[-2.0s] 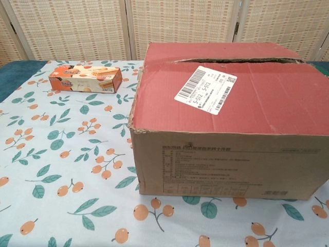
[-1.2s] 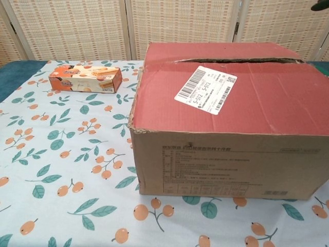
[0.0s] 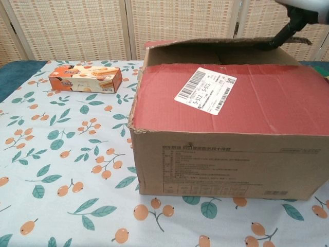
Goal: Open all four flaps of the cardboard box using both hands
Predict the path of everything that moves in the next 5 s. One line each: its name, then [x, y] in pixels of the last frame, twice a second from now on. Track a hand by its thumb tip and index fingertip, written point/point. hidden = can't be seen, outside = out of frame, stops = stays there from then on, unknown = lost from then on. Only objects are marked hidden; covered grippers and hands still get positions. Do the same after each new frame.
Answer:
cardboard box with red flaps: [230, 121] [229, 111] [229, 111] [230, 120] [230, 122] [230, 122] [230, 122] [230, 117] [228, 108] [228, 144] [228, 144]
right robot hand: [255, 46]/[246, 0] [261, 0]/[252, 0] outside outside [326, 0]/[304, 1] [315, 0]/[277, 10] [314, 0]/[274, 29] [327, 0]/[288, 7] outside outside outside

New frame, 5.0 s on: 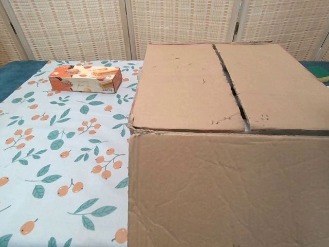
right robot hand: outside [273, 72]/[275, 58] [228, 76]/[247, 60] [209, 89]/[231, 76] [216, 100]/[231, 90] [230, 89]/[242, 79] [254, 59]/[268, 50] outside outside outside outside
left robot hand: outside outside outside outside outside outside outside outside outside [0, 6]/[10, 33] [45, 7]/[63, 36]

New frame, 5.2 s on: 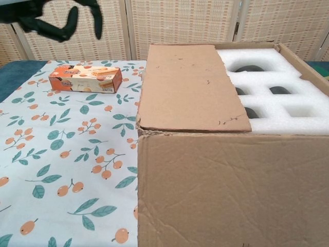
cardboard box with red flaps: [233, 145] [233, 145] [233, 145] [233, 145] [233, 145] [233, 145] [231, 144] [226, 142] [225, 139] [222, 137] [215, 137]
left robot hand: [75, 8]/[99, 38] [145, 4]/[160, 38] [191, 25]/[200, 58] [217, 46]/[222, 77] [226, 58]/[233, 85] [225, 62]/[232, 85] [220, 50]/[227, 73] [203, 23]/[211, 44] [171, 1]/[181, 14] [133, 0]/[145, 0] outside

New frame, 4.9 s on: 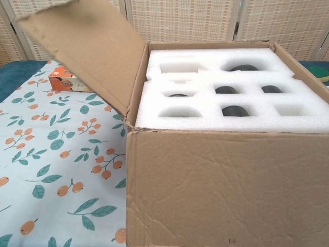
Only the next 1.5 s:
cardboard box with red flaps: [211, 134] [223, 143] stops

